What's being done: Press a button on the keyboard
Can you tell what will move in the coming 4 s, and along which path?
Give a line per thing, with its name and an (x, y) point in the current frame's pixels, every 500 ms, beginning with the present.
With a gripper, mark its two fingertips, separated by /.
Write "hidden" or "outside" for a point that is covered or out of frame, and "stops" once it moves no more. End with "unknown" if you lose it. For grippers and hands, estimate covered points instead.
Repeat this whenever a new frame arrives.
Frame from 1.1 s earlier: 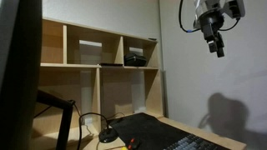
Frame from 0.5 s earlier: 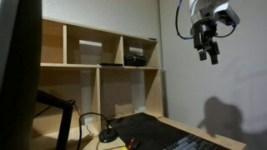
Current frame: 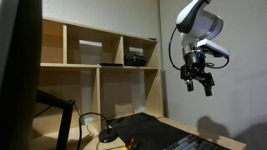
black two-finger gripper: (191, 90)/(209, 95) (192, 98)/(211, 102) (195, 119)/(219, 121) (194, 125)/(219, 127) (190, 138)/(218, 142) (190, 138)/(218, 142) outside outside outside

